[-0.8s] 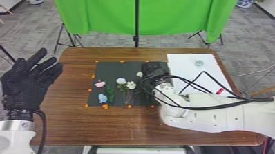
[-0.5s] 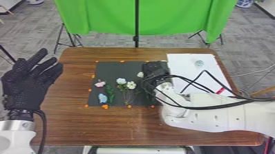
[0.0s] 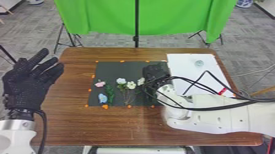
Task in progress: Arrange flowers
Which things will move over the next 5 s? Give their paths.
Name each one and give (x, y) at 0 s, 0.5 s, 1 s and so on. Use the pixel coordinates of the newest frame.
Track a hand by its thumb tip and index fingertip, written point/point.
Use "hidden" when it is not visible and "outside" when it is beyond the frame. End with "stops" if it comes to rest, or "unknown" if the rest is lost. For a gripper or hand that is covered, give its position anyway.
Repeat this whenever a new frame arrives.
teal flower: (199, 64) (199, 64) (199, 64) (199, 64) (199, 64) (199, 64) (199, 64) (198, 65) (170, 65) (159, 76) (158, 81)
right robot hand: (147, 83)/(145, 76) (148, 83)/(145, 76) (169, 76)/(164, 72) (189, 70)/(184, 68) (206, 65)/(199, 65) (204, 68)/(198, 70) (203, 71)/(198, 72) (199, 71)/(197, 68) (174, 69)/(171, 65) (162, 80)/(160, 75) (161, 85)/(159, 80)

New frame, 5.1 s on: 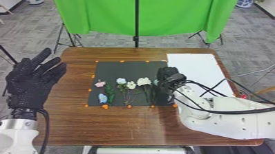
left robot hand: (26, 60)/(49, 50) (27, 60)/(50, 51) (28, 60)/(50, 51) (28, 61)/(50, 52) (25, 64)/(47, 53) (16, 70)/(38, 56) (10, 75)/(30, 59) (10, 77)/(30, 60) (19, 73)/(37, 59) (17, 68)/(37, 57) (20, 70)/(37, 58)
right robot hand: (161, 86)/(159, 80) (159, 87)/(156, 81) (160, 87)/(156, 80) (161, 87)/(157, 78) (162, 87)/(156, 77) (161, 88)/(155, 76) (166, 83)/(158, 70) (198, 50)/(183, 44) (214, 49)/(196, 43) (209, 52)/(191, 47) (210, 53)/(191, 48)

